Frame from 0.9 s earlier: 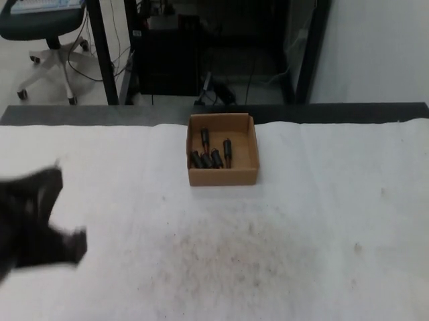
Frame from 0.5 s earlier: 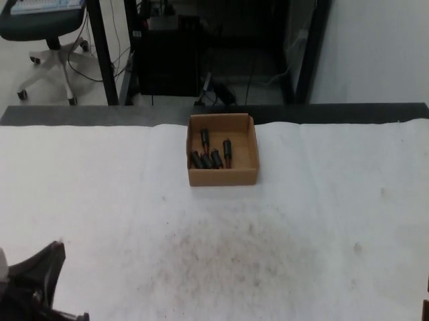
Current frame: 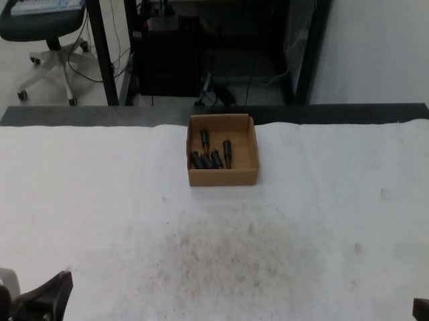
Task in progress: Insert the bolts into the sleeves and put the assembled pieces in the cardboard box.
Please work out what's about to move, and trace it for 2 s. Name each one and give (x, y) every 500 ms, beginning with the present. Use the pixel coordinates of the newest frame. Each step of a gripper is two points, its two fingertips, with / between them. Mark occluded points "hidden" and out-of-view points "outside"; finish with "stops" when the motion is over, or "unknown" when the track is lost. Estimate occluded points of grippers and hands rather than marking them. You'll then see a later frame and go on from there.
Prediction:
left gripper: (68, 273)/(93, 320) (68, 274)/(93, 320) (66, 271)/(91, 320) (55, 257)/(82, 318) (49, 248)/(76, 316)
right gripper: (415, 300)/(398, 320) (414, 299)/(397, 320) (407, 301)/(389, 320) (406, 293)/(389, 320) (406, 288)/(388, 320)

